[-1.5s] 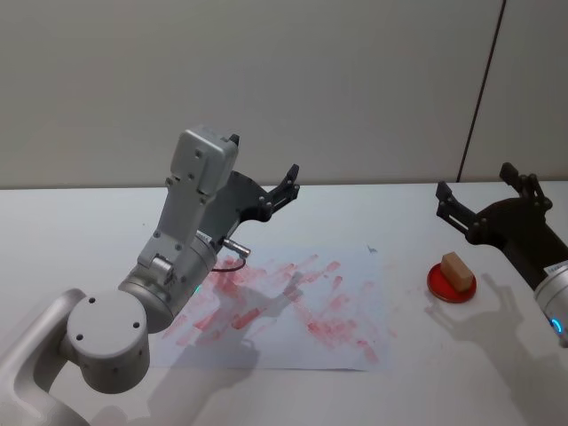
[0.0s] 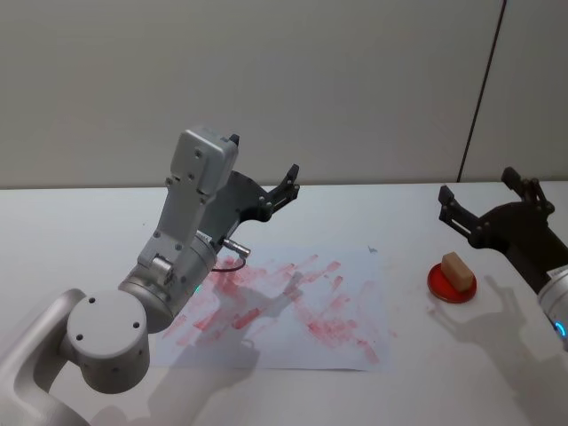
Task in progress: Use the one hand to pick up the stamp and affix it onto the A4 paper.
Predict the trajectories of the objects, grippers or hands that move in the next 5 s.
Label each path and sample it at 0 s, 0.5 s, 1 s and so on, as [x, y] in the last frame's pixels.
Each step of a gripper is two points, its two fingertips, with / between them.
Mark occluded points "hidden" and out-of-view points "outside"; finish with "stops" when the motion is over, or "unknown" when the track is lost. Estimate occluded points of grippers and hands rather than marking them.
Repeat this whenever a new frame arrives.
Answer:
wooden stamp: [456, 272] [456, 272] [456, 272] [456, 272] [456, 272] [456, 271] [452, 264] [420, 239] [368, 248] [332, 290] [319, 304]
robot's right gripper: [443, 195]/[503, 177] [470, 227]/[529, 211] [464, 251]/[520, 235] [442, 264]/[494, 246] [430, 272]/[479, 253] [433, 271]/[464, 259] [440, 264]/[451, 259] [409, 233]/[420, 227] [353, 240]/[364, 233] [317, 296]/[325, 287] [307, 311]/[314, 302]

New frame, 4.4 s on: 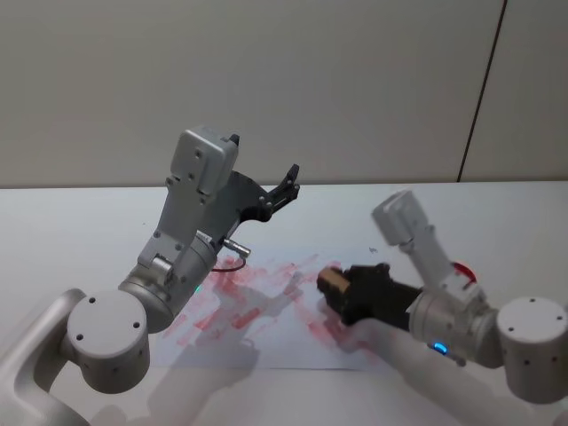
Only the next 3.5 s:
wooden stamp: [335, 286] [319, 305] [320, 297] [373, 255] [419, 225] [440, 243] [452, 259] [454, 269]
robot's right gripper: [322, 284]/[330, 276] [308, 311]/[315, 302] [308, 297]/[316, 289] [334, 232]/[343, 225] [413, 223]/[424, 217] [437, 241]/[447, 235] [440, 260]/[450, 254] [441, 272]/[456, 263]

